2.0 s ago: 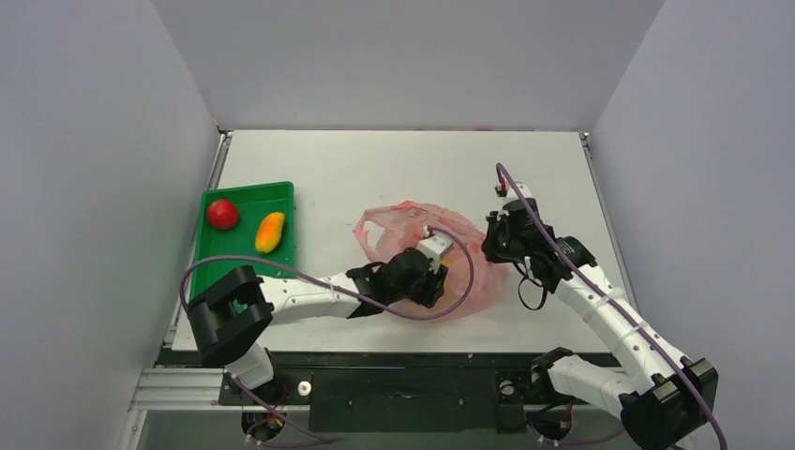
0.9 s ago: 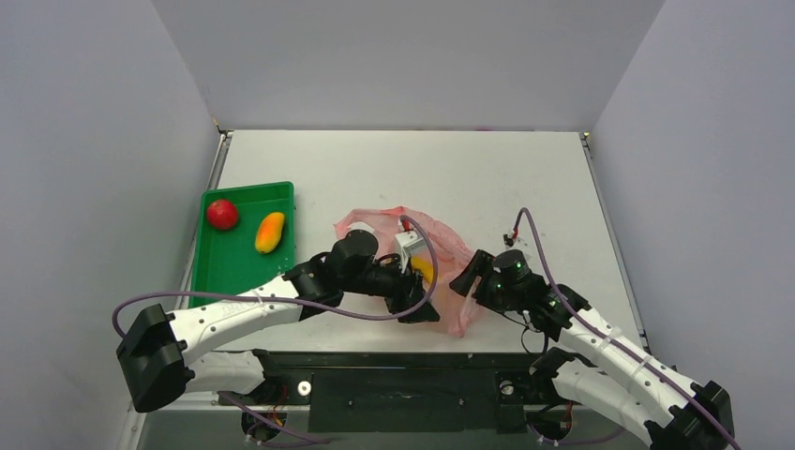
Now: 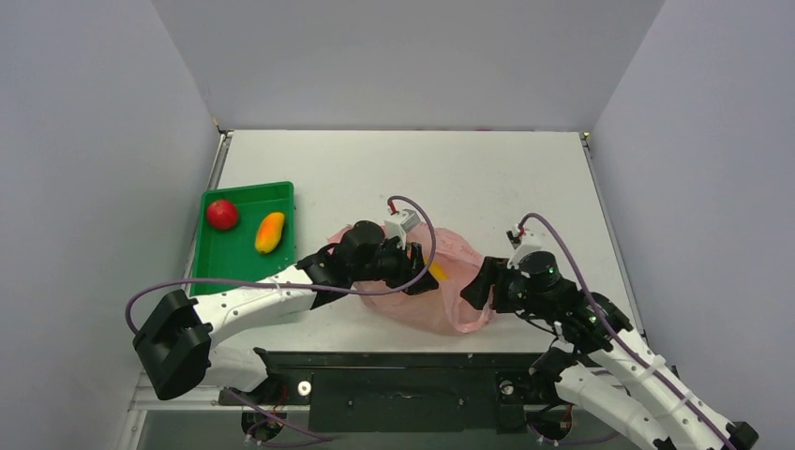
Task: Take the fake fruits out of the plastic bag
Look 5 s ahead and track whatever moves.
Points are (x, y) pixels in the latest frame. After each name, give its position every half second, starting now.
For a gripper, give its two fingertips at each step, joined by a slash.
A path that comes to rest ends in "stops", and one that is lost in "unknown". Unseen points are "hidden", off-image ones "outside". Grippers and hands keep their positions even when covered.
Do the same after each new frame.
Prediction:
pink plastic bag: (419, 280) (420, 281) (422, 281) (425, 281) (430, 279) (437, 267) (438, 265) (435, 265) (439, 264) stops
yellow banana: hidden hidden hidden hidden hidden (426, 261) (429, 261) (431, 272) (436, 271) stops
yellow banana: (432, 269) (434, 270) hidden hidden hidden hidden (444, 259) (453, 265) stops
robot's left gripper: (426, 278)/(437, 283) (423, 278)/(436, 287) (406, 264)/(417, 269) (396, 264)/(405, 266) (398, 268)/(408, 270) (402, 241)/(412, 241) (415, 254)/(427, 255) (431, 254)/(445, 257) (430, 255)/(447, 257) stops
robot's right gripper: (462, 293)/(483, 293) (467, 277)/(498, 264) (438, 278)/(450, 269) (401, 285)/(424, 271) (426, 324)/(440, 314) (425, 312)/(433, 310) (415, 291)/(432, 287) (435, 295)/(442, 295) (443, 299)/(449, 299) (447, 301)/(449, 301) (449, 304)/(452, 304)

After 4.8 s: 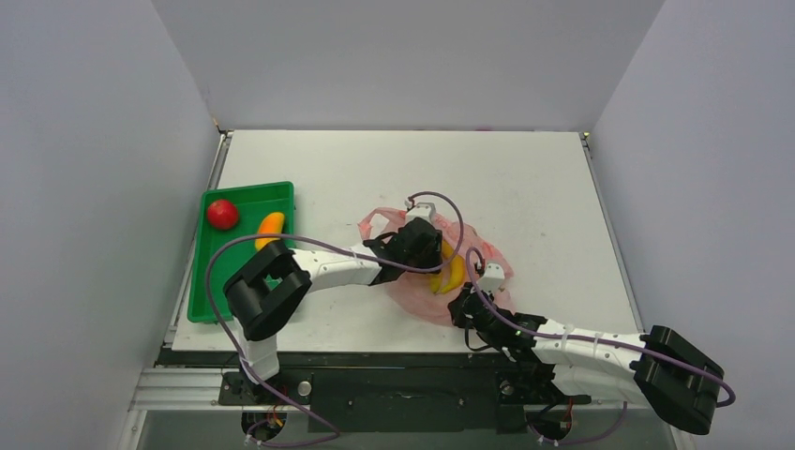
pink plastic bag: (439, 265) (449, 265) (460, 265) (468, 265) (464, 267) stops
yellow banana: (436, 272) (438, 279) (440, 286) (433, 294) (318, 274) (270, 270) (260, 277) stops
yellow banana: (453, 270) (459, 269) (465, 268) (471, 267) (474, 268) stops
robot's left gripper: (423, 260)/(440, 262) (433, 263)/(443, 264) (453, 274)/(461, 276) (438, 298)/(442, 300) (329, 243)/(340, 245) (256, 277)/(266, 271) (255, 276)/(275, 259) (291, 245)/(308, 236) (398, 269)/(411, 277) (453, 286)/(467, 296) (471, 277)/(487, 286)
robot's right gripper: (449, 304)/(451, 305) (450, 303)/(452, 303) (457, 295)/(459, 296) (474, 286)/(476, 287) (480, 285)/(482, 286) (479, 285)/(481, 286) (473, 288)/(475, 288) (468, 265)/(472, 265) (479, 261)/(502, 265) (514, 247)/(552, 263) (506, 267)/(531, 278)

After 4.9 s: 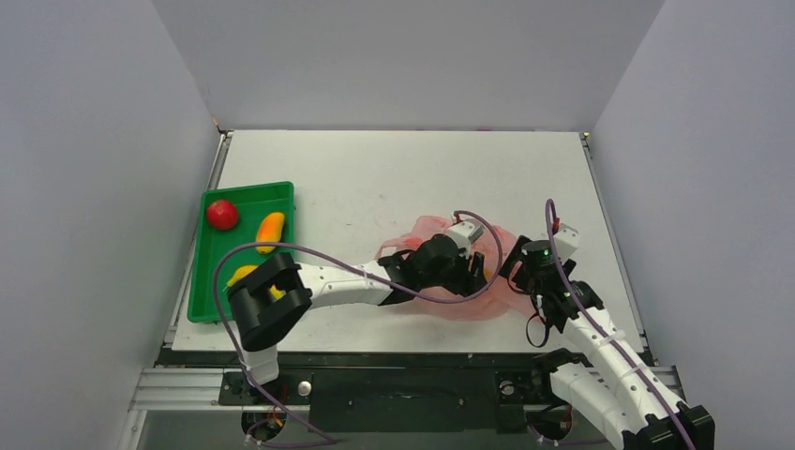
pink plastic bag: (461, 267) (460, 263) (459, 259) (460, 255) (464, 247) (469, 245) (476, 240) (493, 232) (513, 224) stops
yellow banana: (479, 270) (476, 269) (473, 267) (475, 262) hidden hidden (479, 278) (430, 267) (311, 223) (278, 254) (280, 261)
robot's left gripper: (471, 276)/(487, 285) (473, 271)/(486, 278) (456, 270)/(471, 278) (467, 252)/(483, 258) (477, 252)/(490, 256) (485, 264)/(492, 267) (478, 294)/(484, 297) (440, 281)/(443, 286) (293, 238)/(303, 236) (270, 257)/(279, 251) (276, 264)/(283, 258)
robot's right gripper: (507, 265)/(536, 279) (504, 263)/(520, 271) (500, 263)/(518, 271) (498, 263)/(516, 271) (499, 263)/(517, 272) (503, 271)/(514, 278) (504, 272)/(512, 277) (521, 263)/(527, 269) (540, 255)/(548, 264) (540, 236)/(554, 247) (537, 238)/(551, 248)

